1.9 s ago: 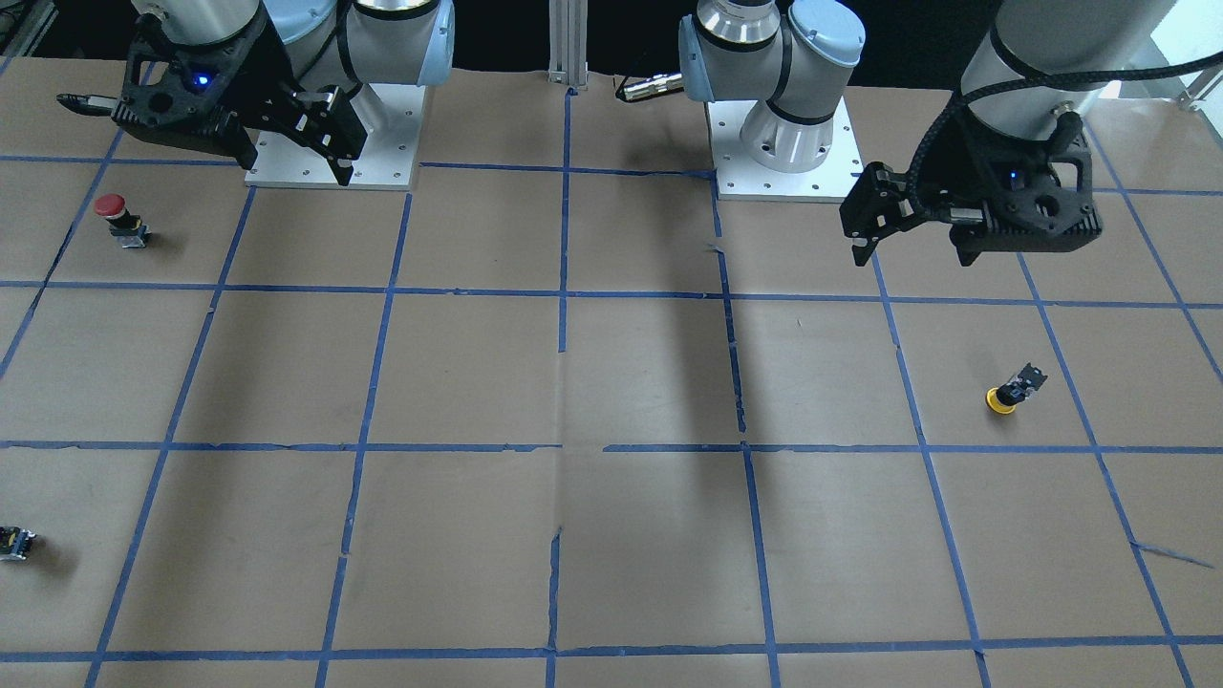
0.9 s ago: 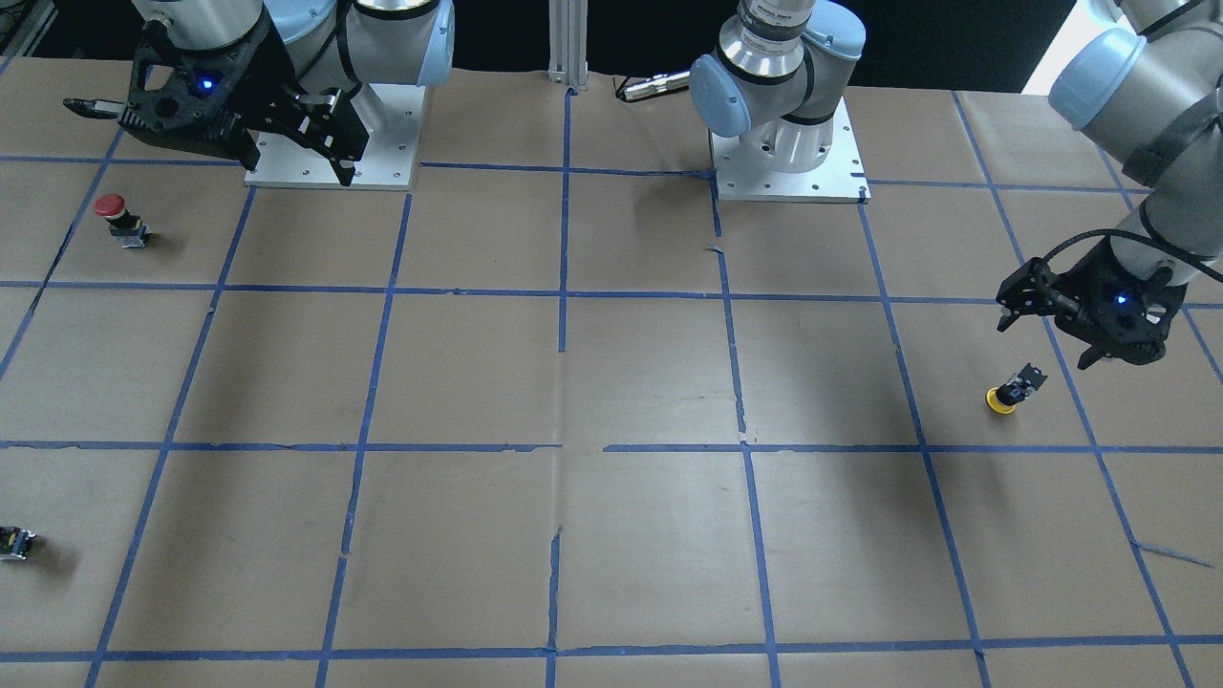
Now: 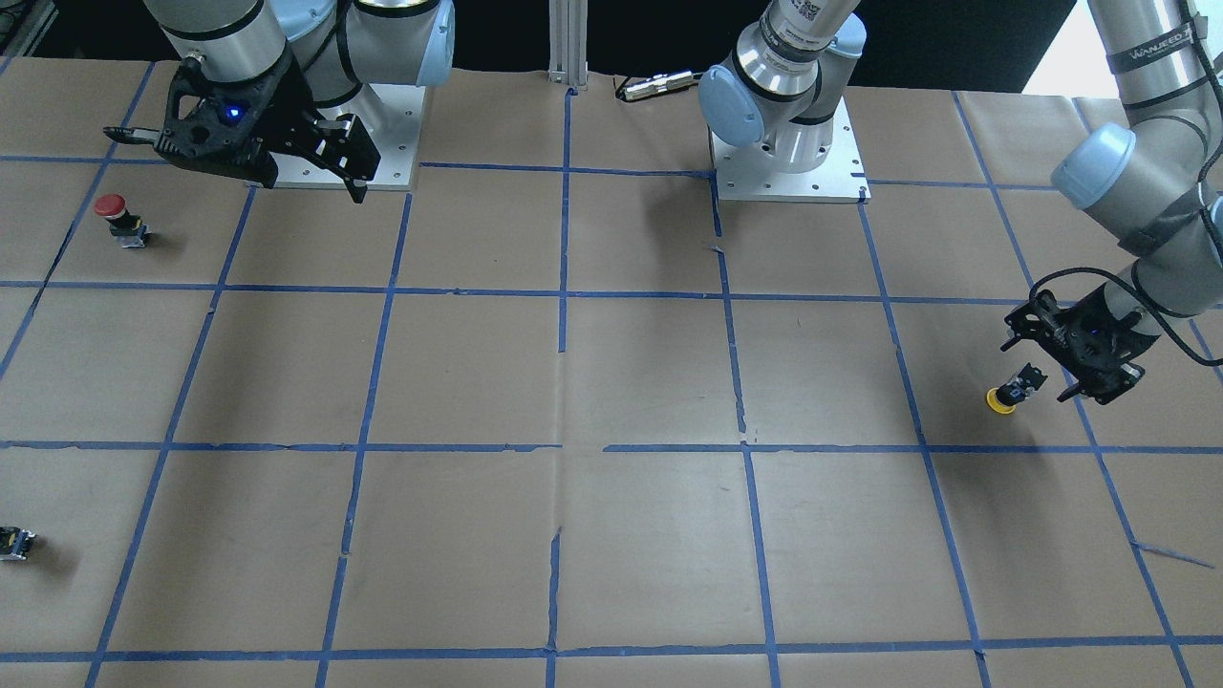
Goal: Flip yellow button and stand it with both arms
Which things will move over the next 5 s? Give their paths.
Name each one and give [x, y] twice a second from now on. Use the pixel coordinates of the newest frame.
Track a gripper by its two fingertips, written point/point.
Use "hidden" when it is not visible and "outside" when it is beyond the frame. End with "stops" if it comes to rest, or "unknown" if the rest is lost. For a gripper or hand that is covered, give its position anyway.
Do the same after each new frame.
yellow push button: [1015, 390] [1016, 391] [1018, 392] [934, 362] [815, 320] [701, 261] [594, 180] [548, 127] [526, 86] [514, 63] [514, 63]
robot's left gripper: [1058, 395]/[1006, 350] [1045, 407]/[1002, 368] [1036, 402]/[1011, 380] [1003, 387]/[983, 369] [852, 334]/[833, 315] [708, 272]/[692, 251] [609, 194]/[598, 166] [535, 96]/[532, 59] [526, 83]/[524, 44] stops
robot's right gripper: [359, 194]/[277, 181] [359, 197]/[277, 184] [358, 196]/[277, 182] [357, 189]/[275, 175] [349, 143]/[266, 129] [333, 154]/[253, 136] [323, 171]/[264, 152] [360, 164]/[337, 147] [348, 139]/[356, 118] [416, 96]/[418, 84] [466, 78]/[460, 69]

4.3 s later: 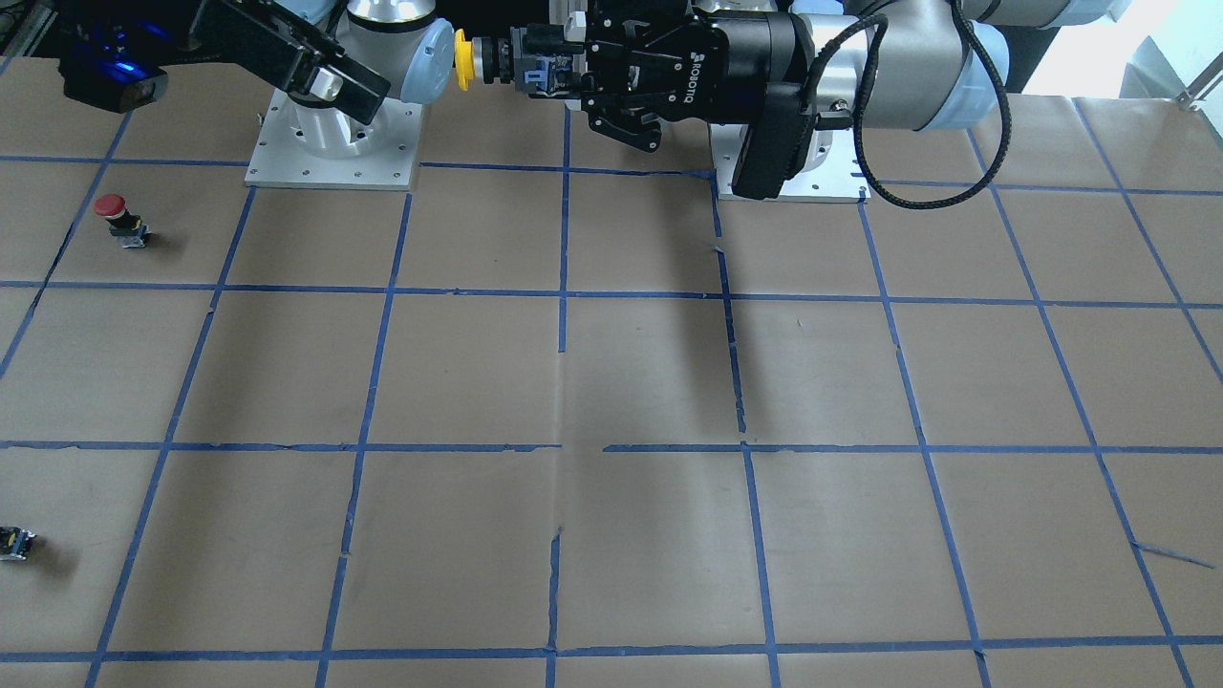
yellow push button: [514, 63] [514, 63] [514, 63] [514, 63] [513, 63] [512, 63] [510, 63] [397, 143] [298, 204] [210, 251] [123, 298]
robot's left gripper: [525, 79]/[524, 40] [525, 78]/[524, 39] [525, 76]/[524, 37] [525, 75]/[524, 36] [525, 77]/[524, 37] [525, 76]/[524, 37] [536, 98]/[534, 11] [559, 124]/[543, 31] [652, 205]/[609, 143] [768, 260]/[705, 228] [853, 250]/[773, 231]
robot's right gripper: [378, 112]/[387, 96] [447, 87]/[444, 77] [477, 64]/[471, 57] [480, 58]/[477, 53] [483, 64]/[480, 60] [488, 69]/[486, 66] [480, 72]/[479, 68] [356, 134]/[366, 129] [297, 229]/[294, 220] [205, 271]/[183, 266] [119, 299]/[86, 300]

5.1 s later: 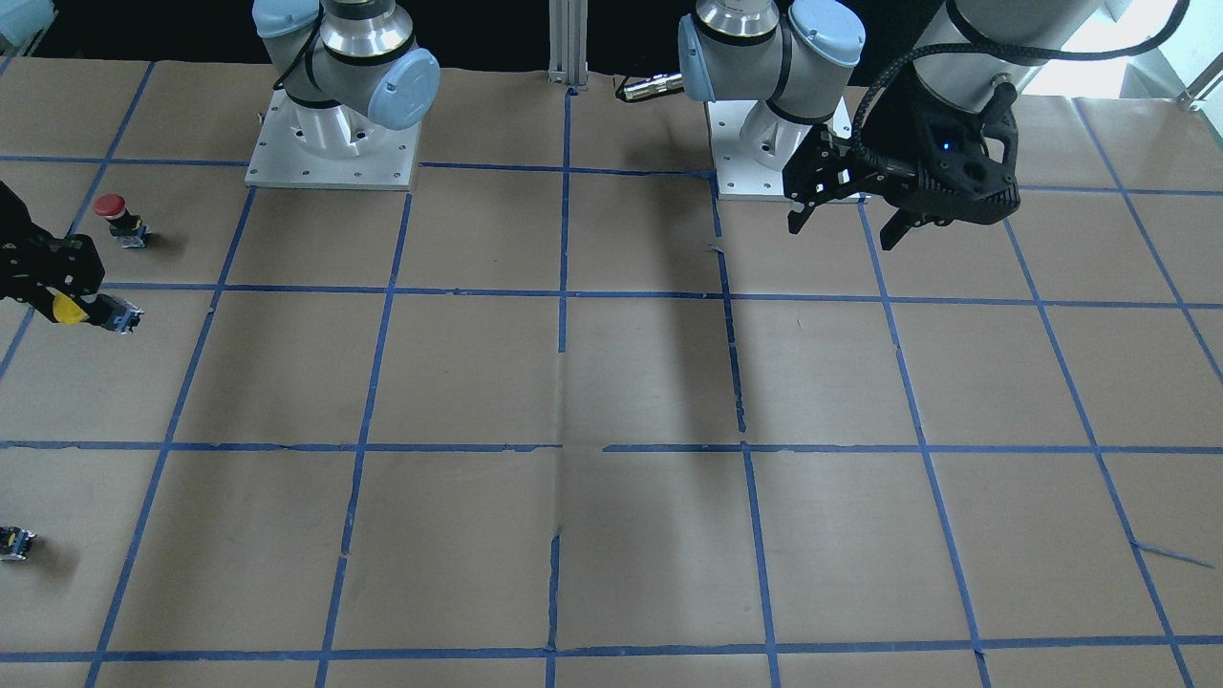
yellow push button: [97, 312] [59, 335] [58, 345] [64, 352] [67, 352] [71, 351] stops
robot's left gripper: [877, 244]/[794, 228] [910, 240]/[824, 235] [923, 242]/[832, 240] [907, 240]/[817, 235] [916, 231]/[825, 226] [918, 233]/[825, 227] [917, 229]/[824, 224] [922, 230]/[829, 228] [922, 232]/[831, 235] [910, 233]/[819, 234] [905, 233]/[810, 230]
robot's right gripper: [103, 312]/[67, 314] [68, 335]/[30, 341] [66, 349]/[29, 357] [71, 349]/[34, 359] [76, 347]/[40, 358] [86, 351]/[50, 363] [92, 331]/[10, 352] [84, 310]/[1, 325] [93, 287]/[11, 296] [184, 233]/[100, 235] [304, 169]/[211, 167]

